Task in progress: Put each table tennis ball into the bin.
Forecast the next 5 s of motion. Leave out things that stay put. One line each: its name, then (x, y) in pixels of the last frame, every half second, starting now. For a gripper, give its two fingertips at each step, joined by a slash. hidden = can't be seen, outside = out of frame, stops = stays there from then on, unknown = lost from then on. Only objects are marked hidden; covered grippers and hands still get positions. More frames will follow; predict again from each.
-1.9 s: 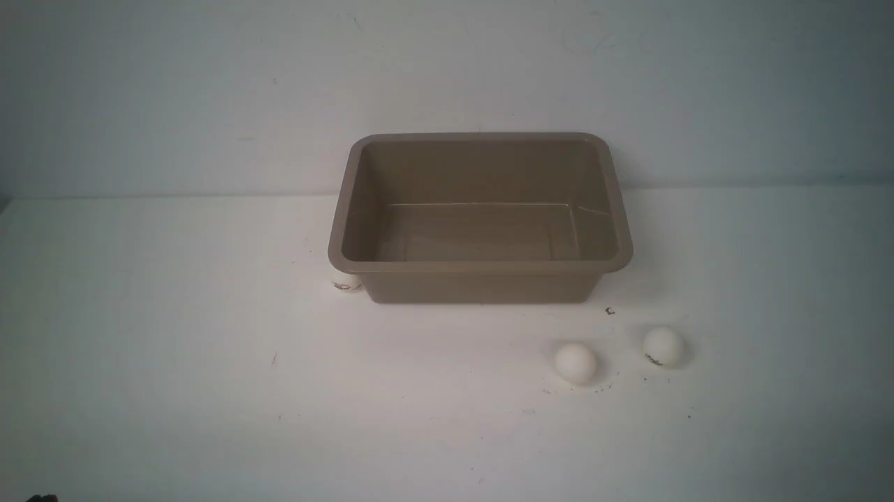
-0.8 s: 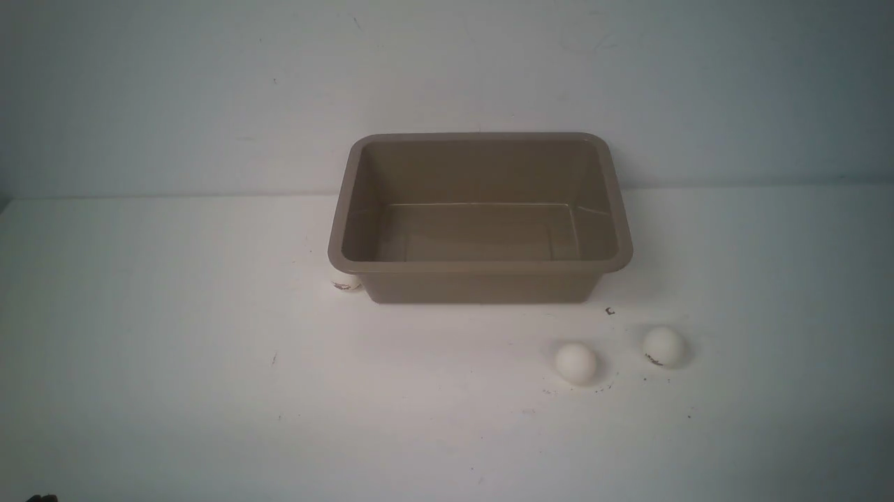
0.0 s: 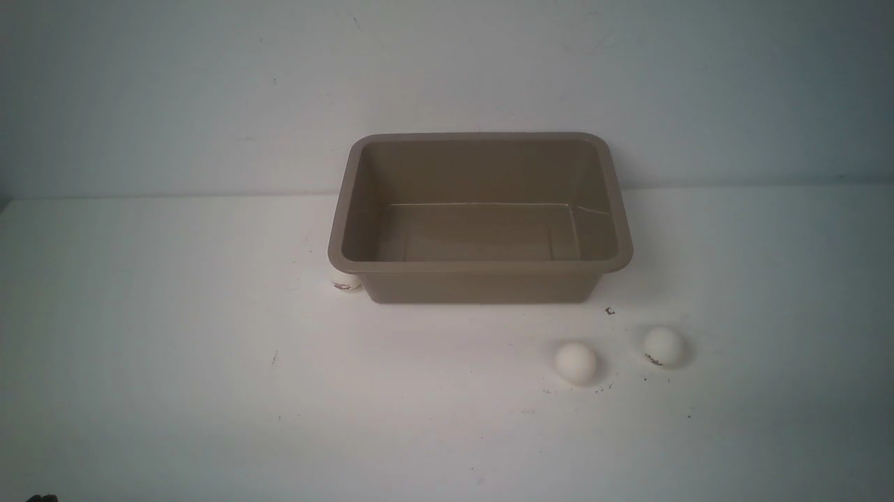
robot's left gripper: outside (80, 501)/(80, 501) (73, 437)/(73, 437) outside (157, 245)/(157, 245) (161, 252)/(161, 252) (169, 273)/(169, 273) (172, 279)/(172, 279) (176, 289)/(176, 289) stops
robot's right gripper: outside outside outside outside (823, 163)/(823, 163) outside outside (776, 344)/(785, 341) (648, 307)/(685, 290) (651, 332)/(686, 315) (646, 354)/(681, 337)

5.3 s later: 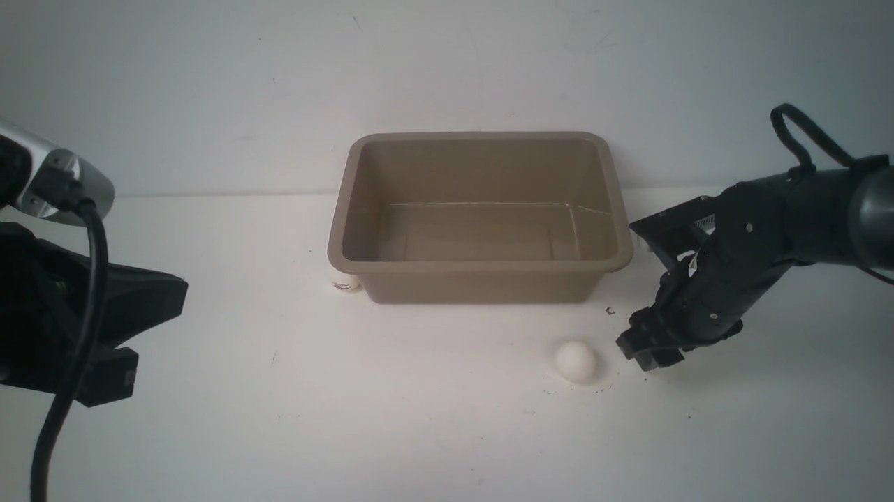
white table tennis ball: hidden hidden hidden (545, 250) (515, 224) (490, 202) (481, 203) (480, 204) (483, 206) (490, 208) hidden
robot's left gripper: (177, 294)/(177, 294) (175, 295)/(175, 295) (175, 306)/(175, 306) (174, 319)/(174, 319) (173, 320)/(173, 320) (170, 332)/(170, 332) (172, 340)/(172, 340) stops
robot's right gripper: (643, 361)/(677, 345) (669, 318)/(702, 301) (562, 180)/(594, 164) (537, 197)/(574, 181) (574, 208)/(615, 191) (553, 340)/(591, 315) (561, 357)/(596, 331) (556, 368)/(590, 342) (562, 386)/(589, 364) (521, 175)/(554, 150) (526, 226)/(554, 205)

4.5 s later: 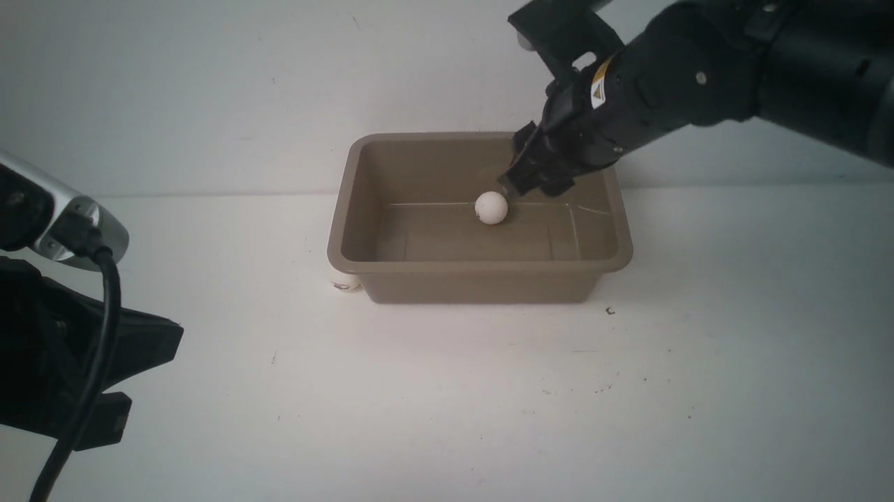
white table tennis ball: (490, 208) hidden hidden hidden (526, 203) (517, 206) (511, 208) (516, 208) stops
white table tennis ball: hidden hidden (523, 246) (496, 240) (475, 223) (465, 212) (456, 205) (447, 204) (443, 205) (447, 206) (454, 208)
robot's left gripper: (171, 339)/(171, 339) (171, 340)/(171, 340) (131, 323)/(131, 323) (144, 269)/(176, 282) (234, 264)/(261, 279) (282, 265)/(297, 290) (294, 250)/(310, 277) (296, 257)/(315, 286) (316, 251)/(335, 277) (319, 247)/(338, 274) (334, 267)/(352, 292)
robot's right gripper: (524, 170)/(558, 145) (525, 227)/(553, 206) (523, 233)/(557, 208) (576, 115)/(576, 115) (663, 87)/(663, 87) (717, 40)/(717, 40) (747, 13)/(747, 13) (736, 14)/(736, 14) (735, 14)/(735, 14) (735, 14)/(735, 14) (726, 17)/(726, 17)

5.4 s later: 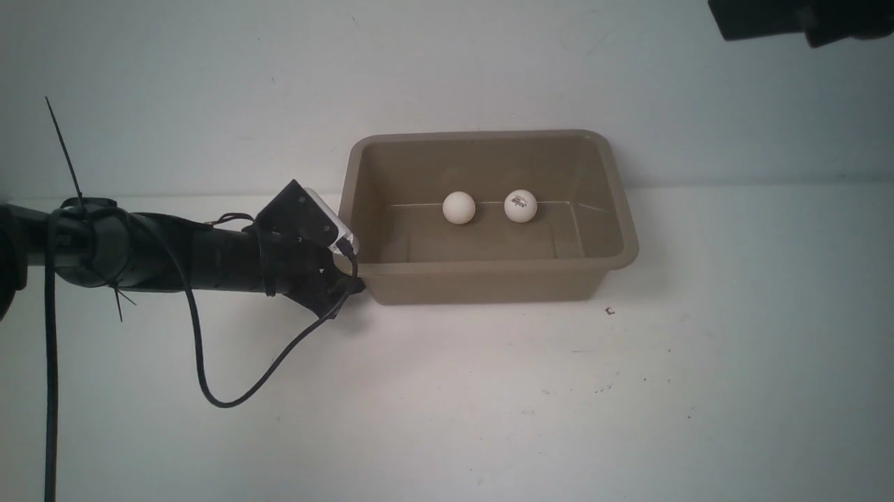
white table tennis ball: (346, 272) (281, 230) (362, 141) (422, 194) (409, 220) (397, 211) (397, 204) stops
robot's left gripper: (347, 262)/(363, 282) (274, 222)/(298, 240) (371, 139)/(396, 163) (430, 160)/(451, 184) (406, 146)/(438, 168) (343, 83)/(343, 84) (229, 269)/(229, 269) (160, 315)/(160, 315) (154, 307)/(154, 307) outside outside
robot's right gripper: (724, 17)/(724, 17) (738, 14)/(738, 14) (720, 77)/(720, 77) (794, 68)/(794, 68) outside outside outside outside stops

